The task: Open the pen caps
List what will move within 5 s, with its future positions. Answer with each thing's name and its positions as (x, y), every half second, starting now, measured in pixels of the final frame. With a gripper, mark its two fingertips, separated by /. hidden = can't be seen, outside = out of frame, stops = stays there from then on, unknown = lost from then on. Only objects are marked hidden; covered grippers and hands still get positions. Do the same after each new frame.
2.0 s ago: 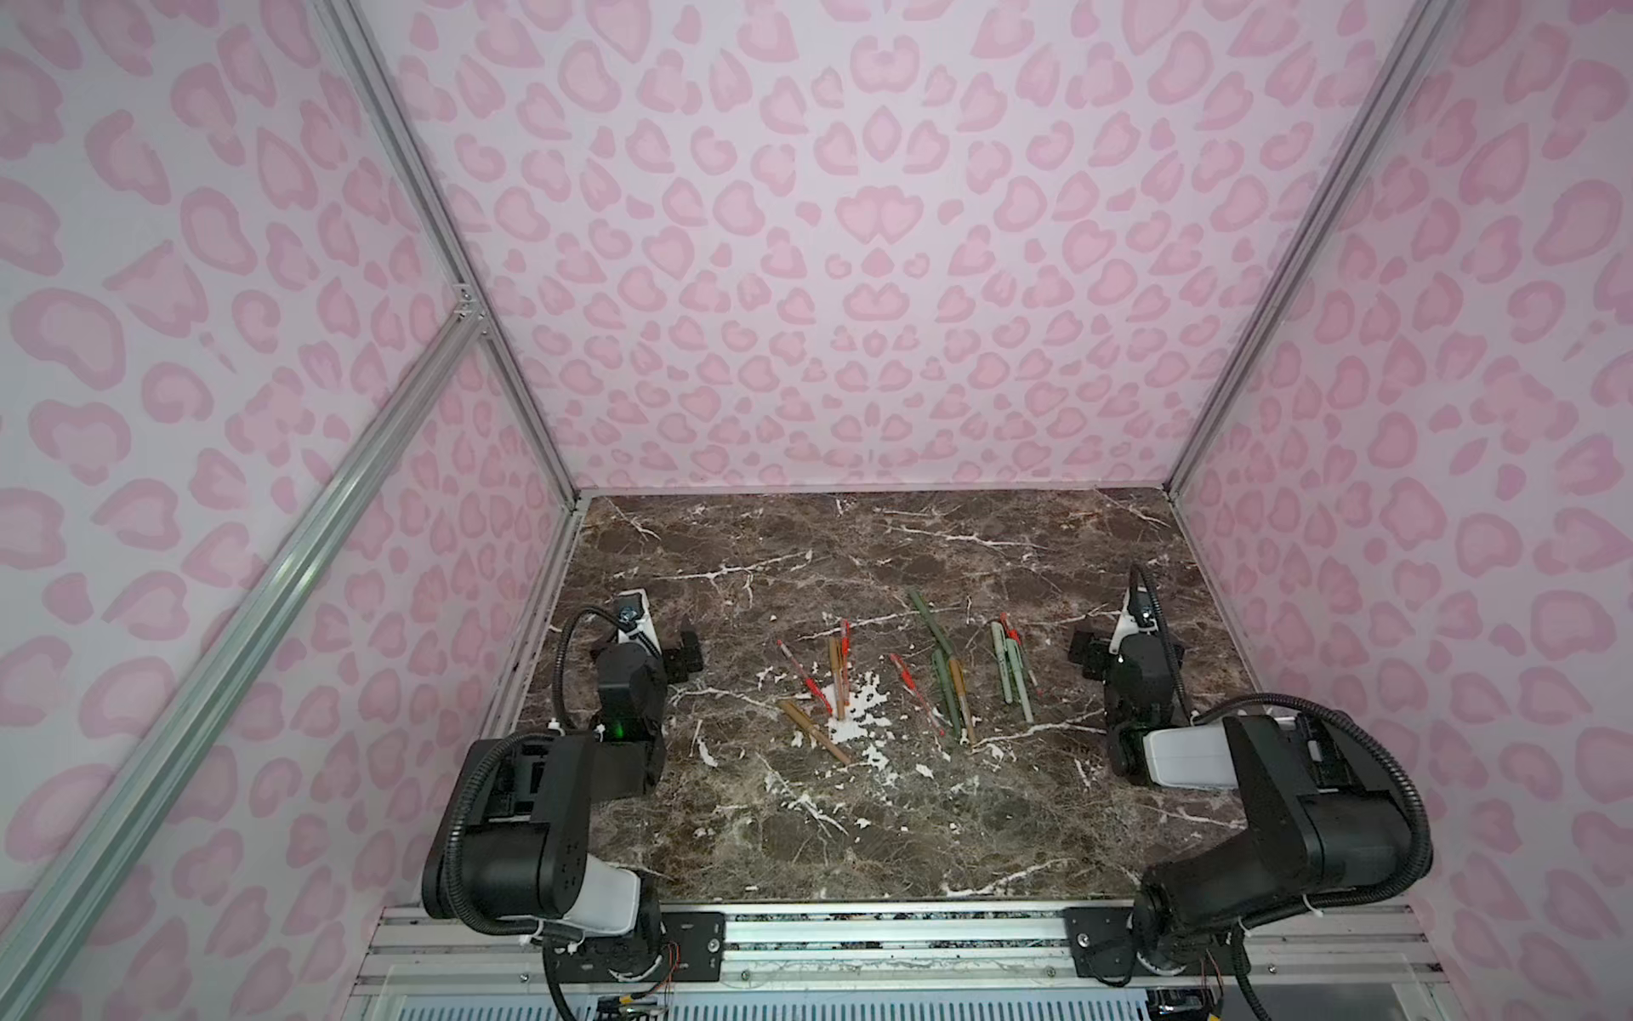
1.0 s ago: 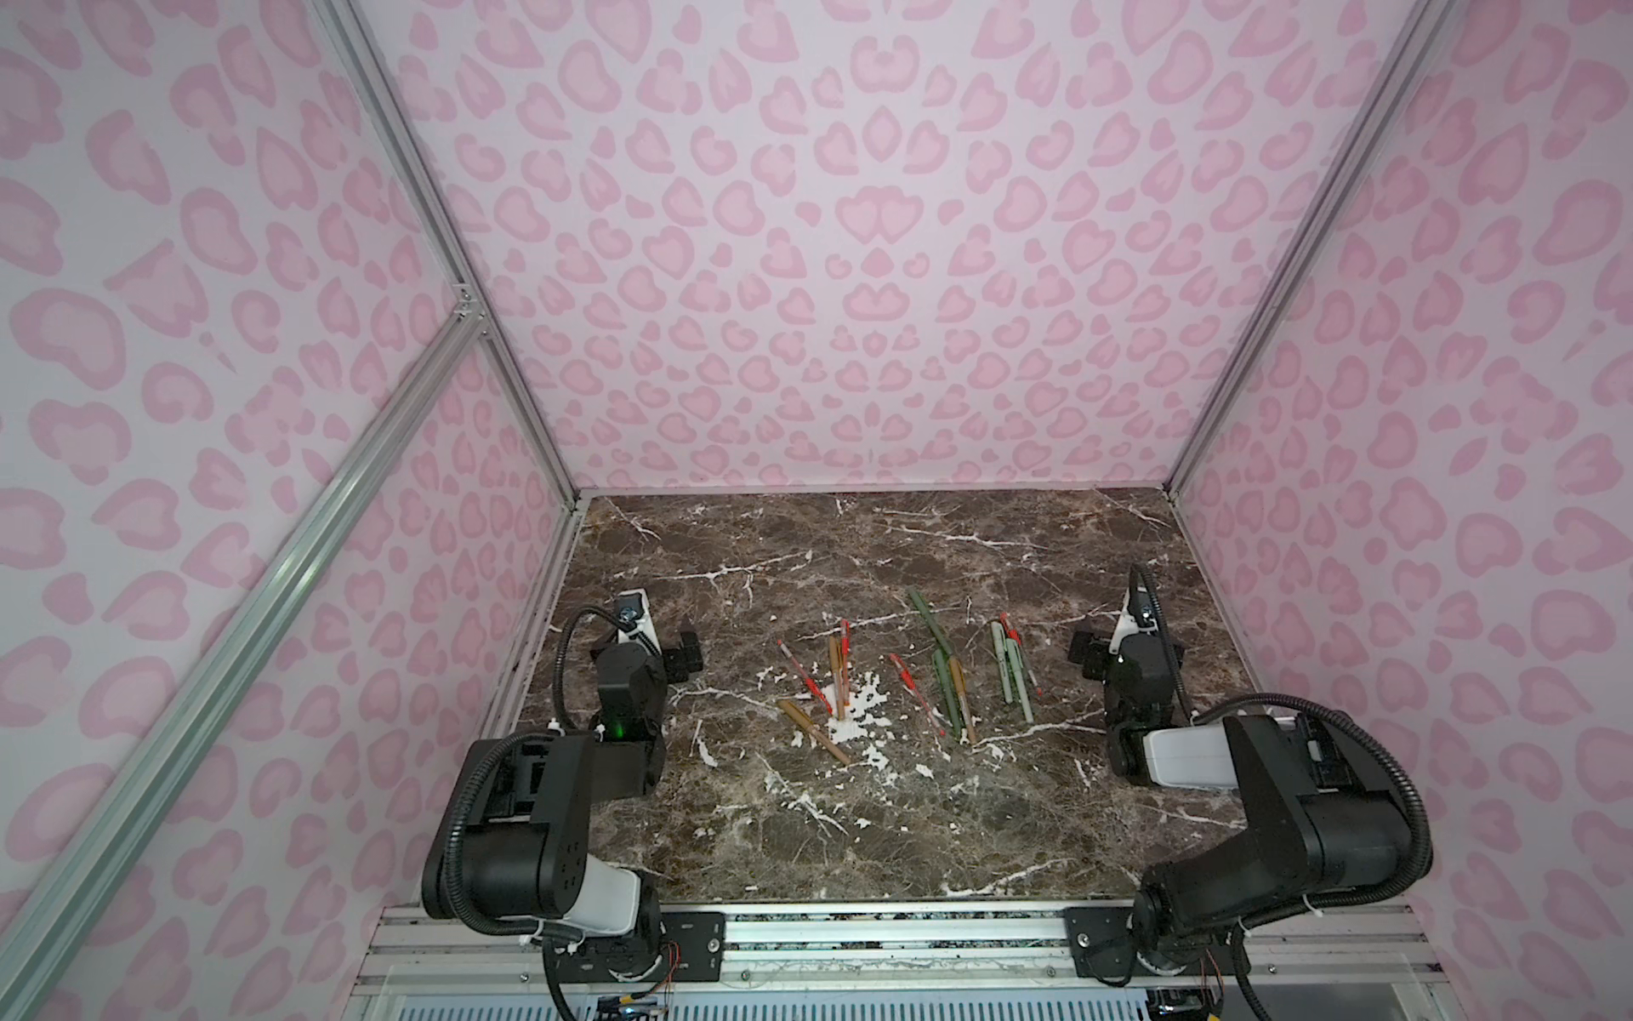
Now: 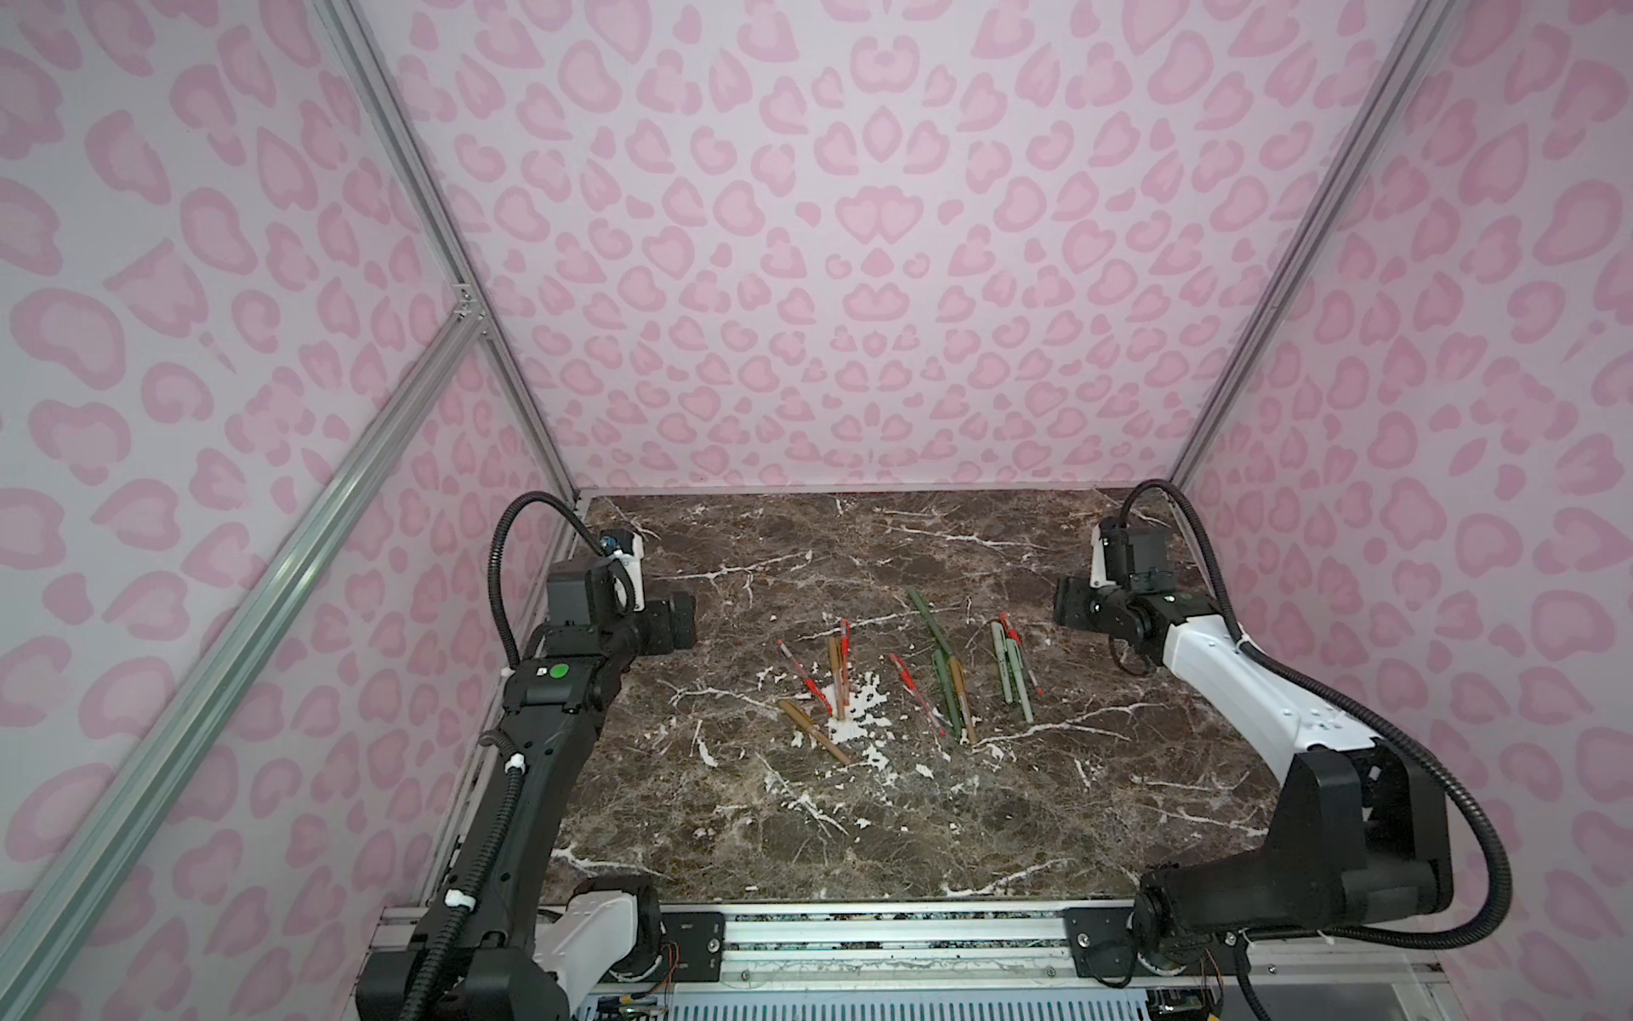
red pen with clear barrel: (1021, 651) (1021, 651) (1021, 651) (1021, 632) (986, 600) (903, 614) (820, 628) (800, 629) (791, 640) (856, 655) (950, 652)
translucent red pen cap: (1005, 615) (1005, 615) (1005, 615) (1010, 597) (973, 559) (889, 572) (805, 585) (785, 585) (773, 595) (722, 556) (689, 577)
robot's left gripper: (622, 603)/(688, 598) (629, 608)/(693, 605) (622, 600)/(687, 597) (635, 581)/(699, 584) (713, 562)/(760, 561) (783, 577)/(810, 578) (792, 573)/(798, 573) (792, 571)/(795, 571) (782, 577)/(785, 578) (719, 537)/(723, 536) (683, 579)/(688, 579)
robot's right gripper: (1056, 599)/(1103, 605) (1028, 660)/(1053, 660) (1026, 672)/(1041, 671) (1039, 664)/(1040, 664) (969, 623)/(971, 623) (824, 648)/(826, 647) (807, 647)/(809, 646) (793, 647)/(810, 638) (790, 640)/(792, 639) (847, 678)/(849, 677) (949, 652)/(952, 652)

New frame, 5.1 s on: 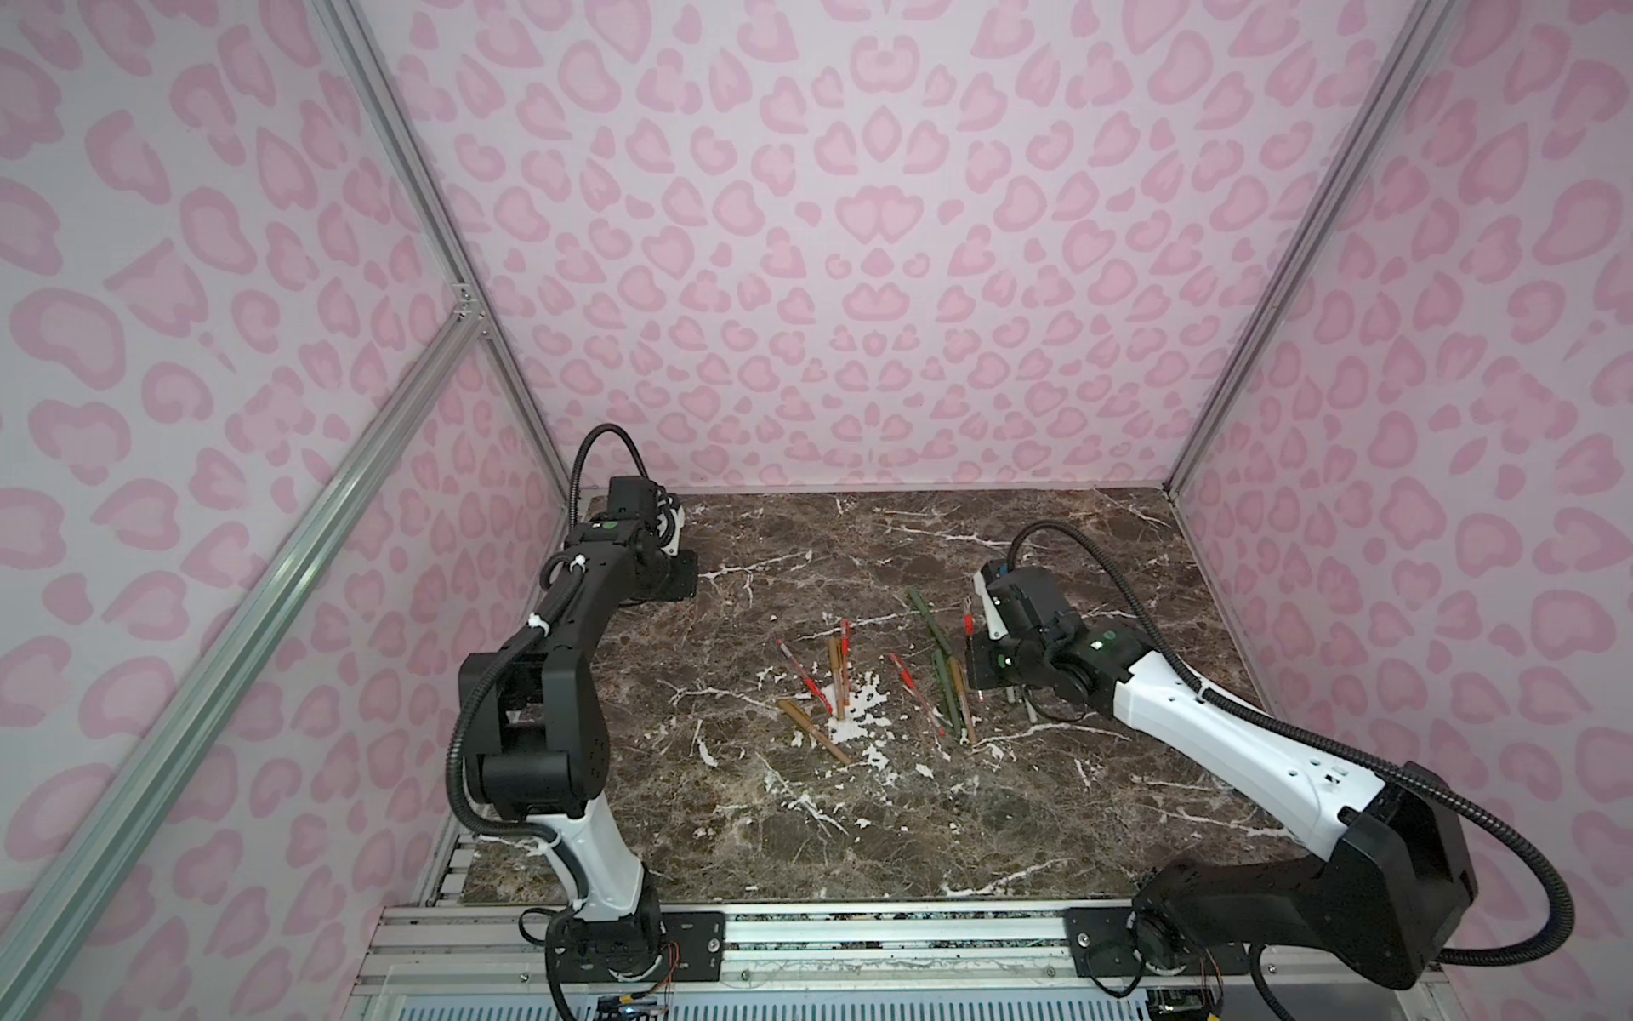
red pen with clear barrel: (970, 651) (997, 658) (1025, 665) (1057, 648) (1090, 625) (1100, 609) stops
translucent red pen cap: (684, 585) (680, 600) (677, 615) stops
robot's left gripper: (680, 583)/(684, 583) (672, 607)/(676, 607) (666, 613)/(680, 614) (667, 590)/(702, 591) (661, 611)/(722, 613) (656, 612)/(716, 616) stops
robot's right gripper: (971, 654)/(973, 654) (1019, 671)/(1021, 671) (1025, 670)/(1028, 670) (1054, 643)/(1057, 643) (1089, 627)/(1091, 628) (1098, 604)/(1101, 604) (1092, 615)/(1099, 615) (1087, 612)/(1108, 613) (1051, 614)/(1075, 617) (954, 667)/(975, 664) (919, 686)/(936, 681)

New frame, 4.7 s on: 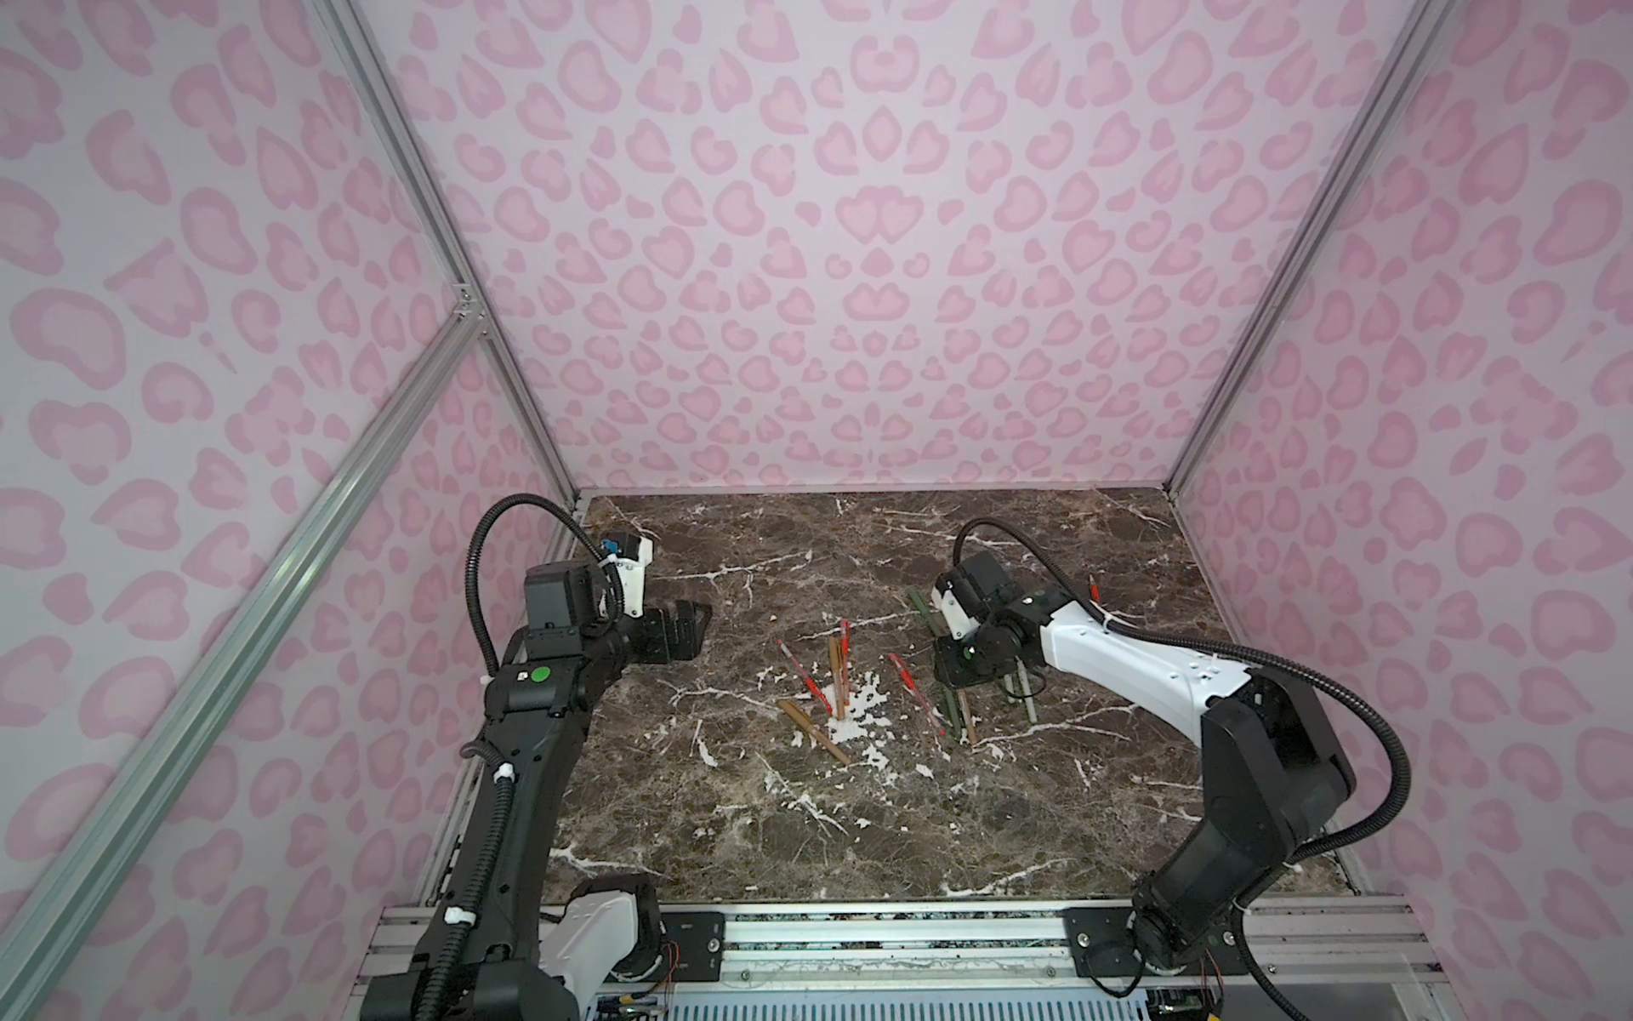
red pen with clear barrel: (916, 692) (916, 692) (916, 692) (870, 675) (824, 659) (796, 661) (773, 664) (770, 664) (767, 664) (776, 675) (802, 705)
translucent red pen cap: (893, 661) (893, 661) (893, 661) (848, 636) (804, 610) (775, 613) (752, 615) (752, 615) (751, 615) (739, 601) (711, 566)
robot's left gripper: (647, 607)/(707, 609) (647, 608)/(707, 609) (647, 607)/(707, 609) (649, 600)/(708, 602) (697, 600)/(742, 599) (742, 602)/(765, 600) (748, 602)/(757, 601) (758, 606)/(759, 605) (755, 605)/(757, 604) (744, 606)/(746, 606) (713, 554)/(716, 553)
robot's right gripper: (936, 676)/(954, 672) (914, 693)/(929, 688) (917, 707)/(926, 704) (914, 695)/(916, 694) (821, 662)/(824, 661) (780, 669)/(782, 668) (769, 673)/(771, 672) (768, 675)/(770, 674) (748, 664)/(763, 658) (752, 669)/(754, 668) (794, 710)/(796, 709)

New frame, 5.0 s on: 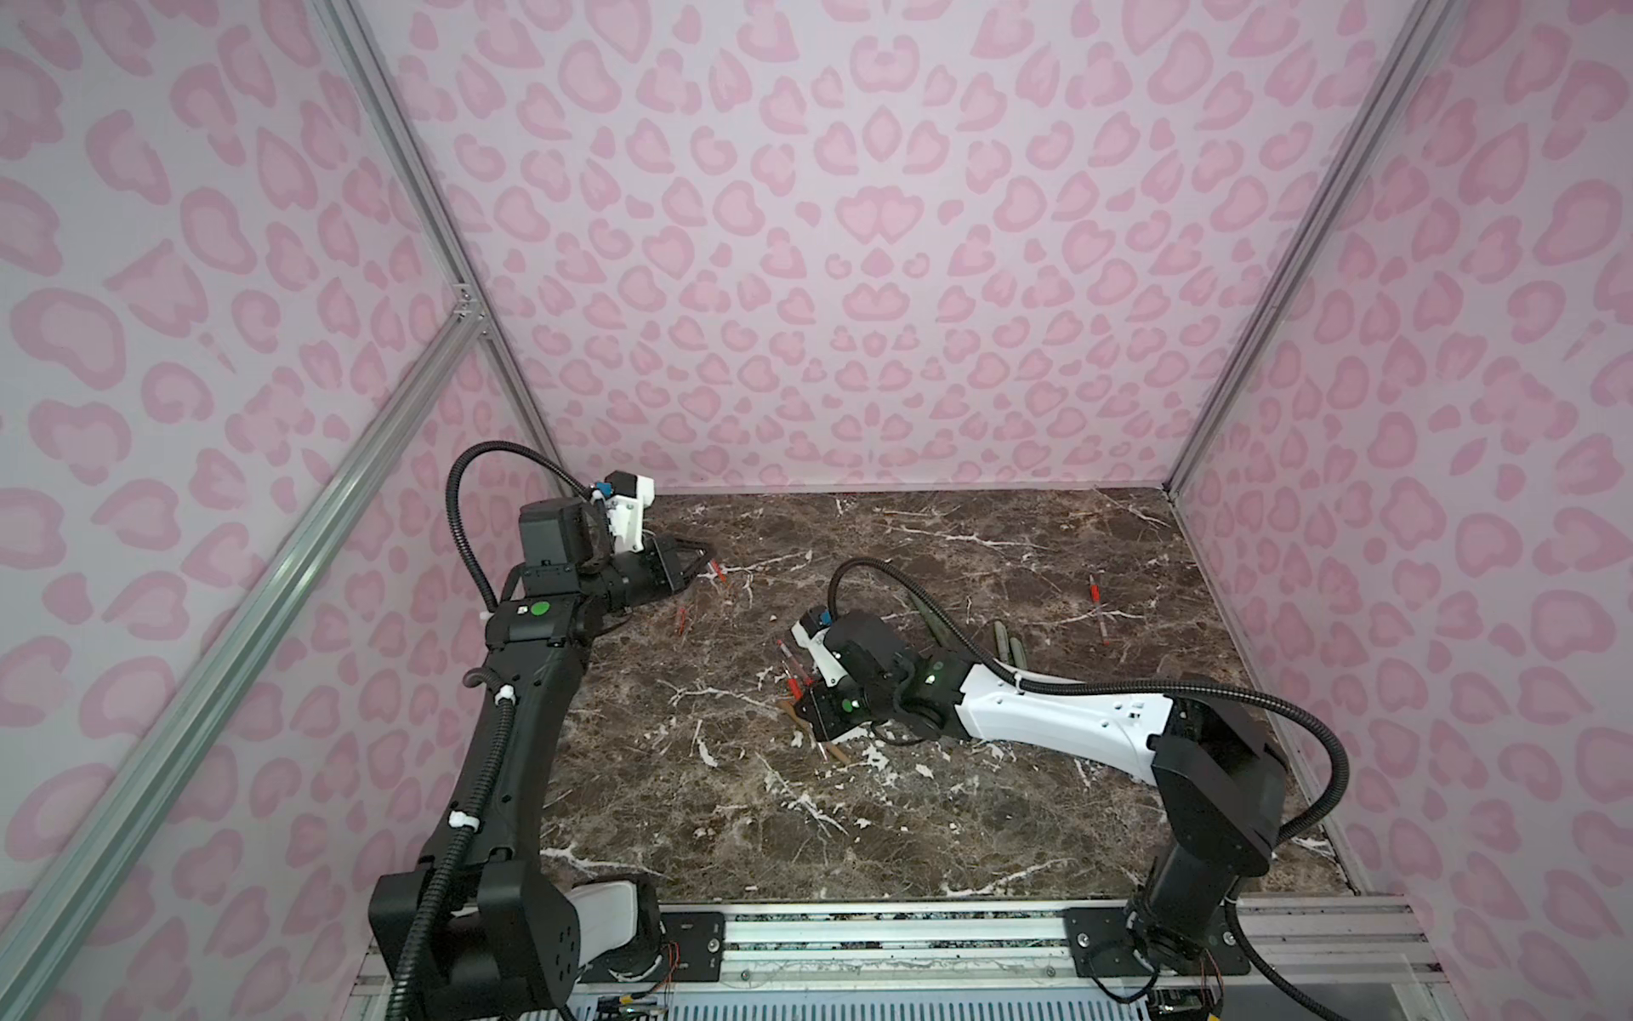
red pen with clear barrel: (804, 707) (878, 690) (939, 689) (967, 692) (983, 692) (1022, 667) (1065, 634) (1084, 612) stops
translucent red pen cap: (709, 564) (698, 587) (696, 607) (695, 618) (694, 620) (694, 620) hidden (694, 620) hidden hidden hidden
robot's left gripper: (711, 550)/(713, 550) (699, 577)/(702, 576) (708, 600)/(711, 600) (700, 613)/(703, 613) (696, 610)/(709, 609) (696, 592)/(730, 591) (680, 618)/(737, 622) (673, 618)/(732, 625) (664, 614)/(724, 620) (651, 614)/(711, 616) (648, 613)/(707, 614)
robot's right gripper: (796, 710)/(799, 709) (870, 682)/(872, 681) (940, 679)/(942, 679) (963, 683)/(965, 682) (973, 682)/(975, 682) (1013, 657)/(1016, 657) (1058, 627)/(1060, 627) (1081, 606)/(1084, 606) (1091, 599)/(1093, 599) (1076, 606)/(1078, 607) (1069, 601)/(1083, 602)

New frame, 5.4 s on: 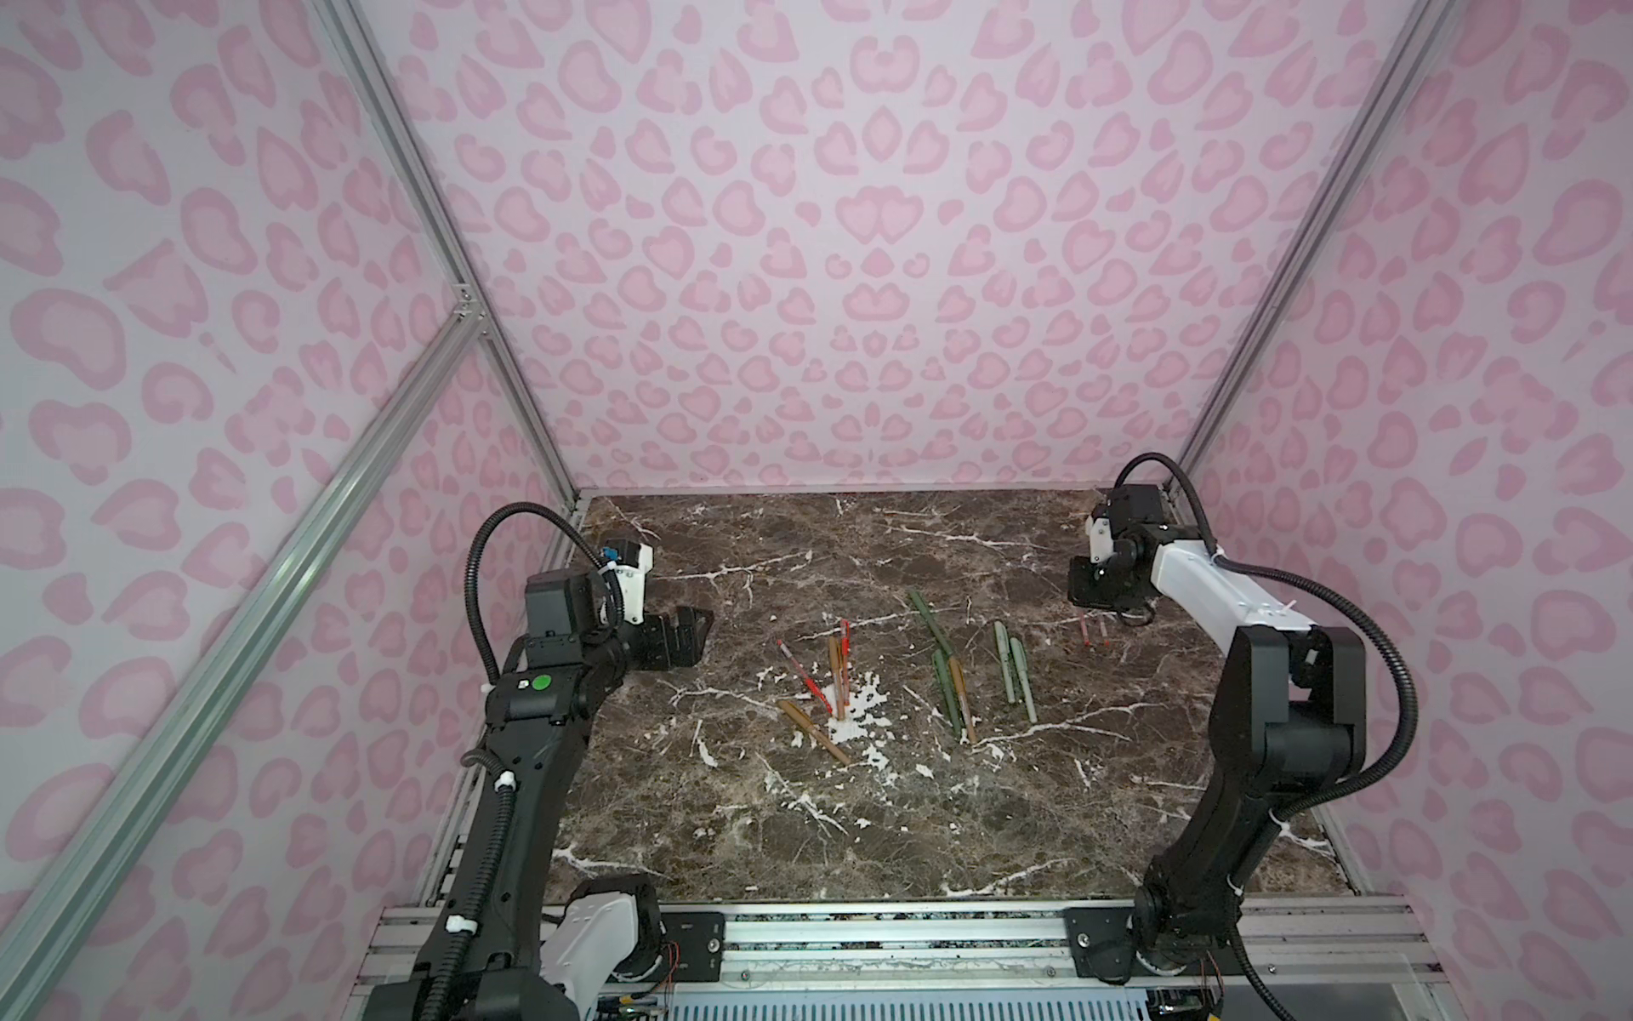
red pen with clear barrel: (845, 659) (845, 659) (845, 659) (845, 659) (848, 658) (852, 657) (851, 654) (832, 646) (788, 646) (776, 654) (771, 654)
translucent red pen cap: (845, 623) (845, 623) (845, 623) hidden hidden hidden (841, 616) (811, 597) (763, 595) (754, 605) (752, 605)
robot's left gripper: (649, 614)/(708, 614) (651, 612)/(710, 612) (651, 612)/(710, 612) (650, 611)/(709, 612) (650, 612)/(709, 614) (650, 611)/(709, 613) (662, 610)/(718, 613) (694, 609)/(738, 608) (739, 612)/(766, 607) (750, 600)/(759, 598) (752, 597)/(754, 596)
robot's right gripper: (1068, 596)/(1087, 598) (976, 639)/(999, 639) (878, 658)/(897, 655) (840, 662)/(856, 658) (841, 673)/(851, 670) (845, 675)/(854, 673) (869, 666)/(872, 665) (833, 653)/(835, 653) (785, 654)/(787, 653) (772, 662)/(774, 662) (761, 664)/(774, 658)

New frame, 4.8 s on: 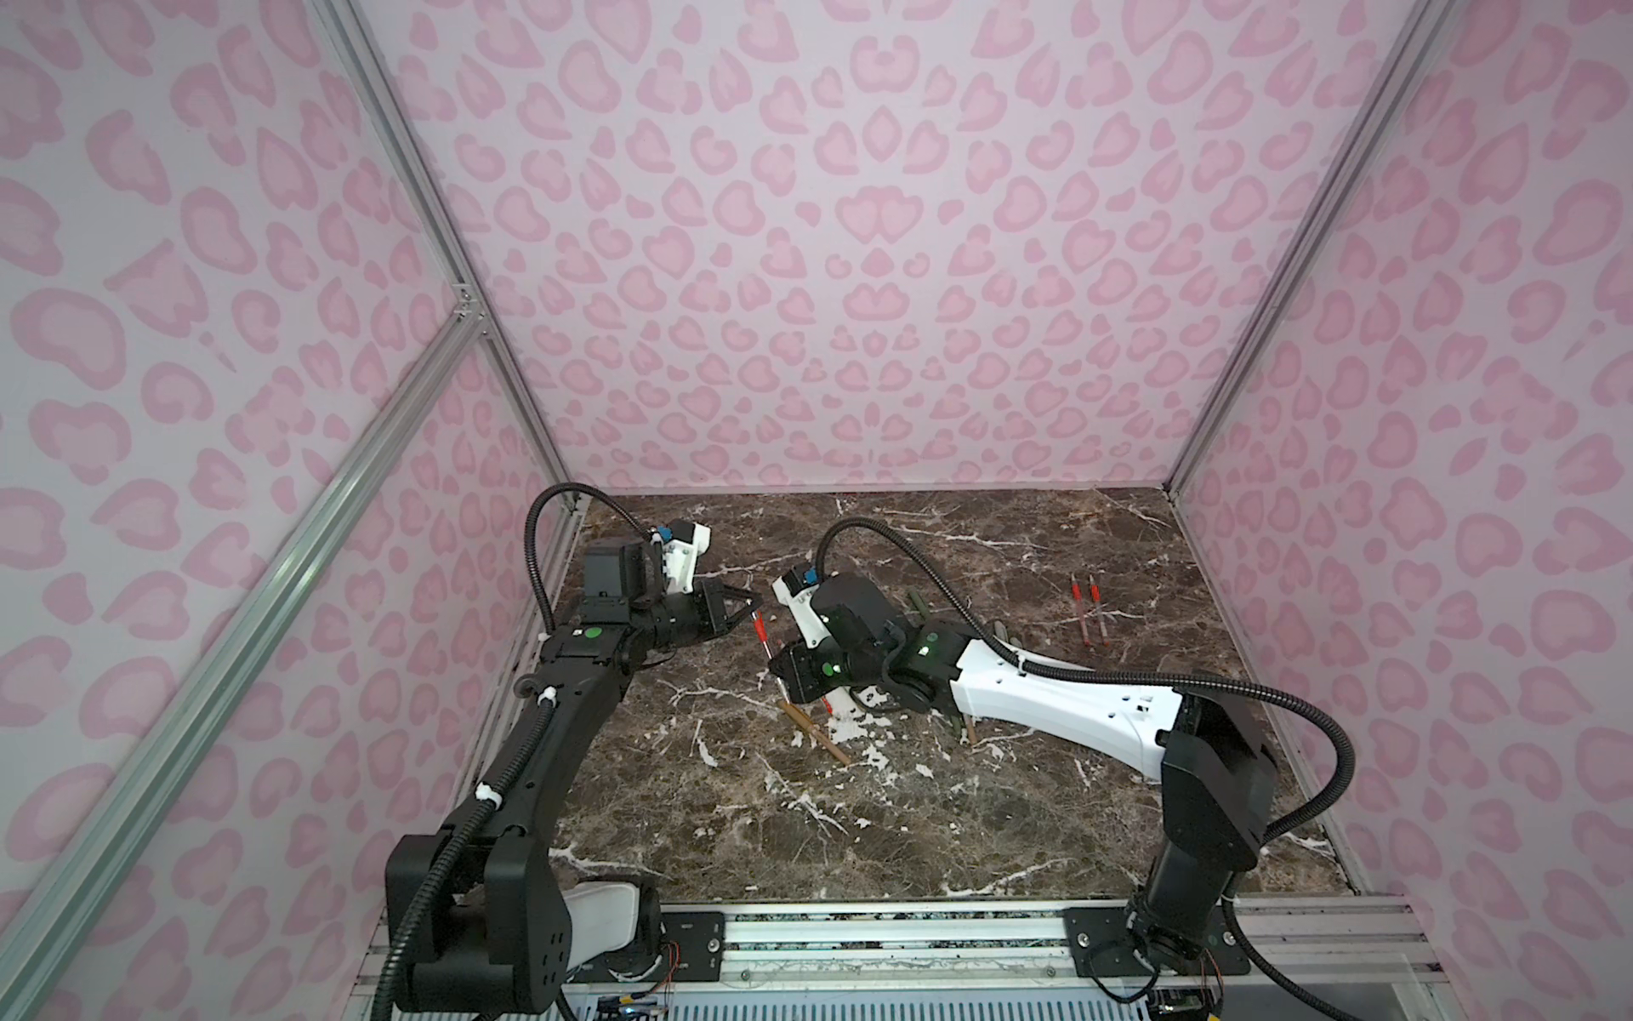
red pen with clear barrel: (773, 656) (768, 651) (766, 661) (839, 671) (913, 681) (971, 692) (996, 691) (1012, 681) (1029, 659) (1051, 633) (1067, 610)
translucent red pen cap: (753, 605) (750, 605) (750, 613) (735, 612) (721, 611) (714, 614) (713, 619) (712, 620) hidden (712, 620) (712, 620)
robot's left gripper: (756, 599)/(756, 598) (752, 598)/(754, 597) (749, 605)/(752, 604) (719, 568)/(722, 567) (713, 598)/(716, 597) (719, 619)/(722, 618) (711, 621)/(714, 620) (707, 618)/(723, 618) (707, 600)/(742, 602) (692, 621)/(750, 630) (667, 623)/(727, 631)
robot's right gripper: (771, 666)/(772, 665) (753, 653)/(763, 648) (761, 664)/(763, 663) (822, 711)/(824, 710) (909, 677)/(911, 677) (968, 681)/(970, 681) (988, 684)/(991, 684) (1000, 682)/(1003, 682) (1020, 661)/(1023, 661) (1048, 622)/(1050, 623) (1064, 605)/(1066, 605)

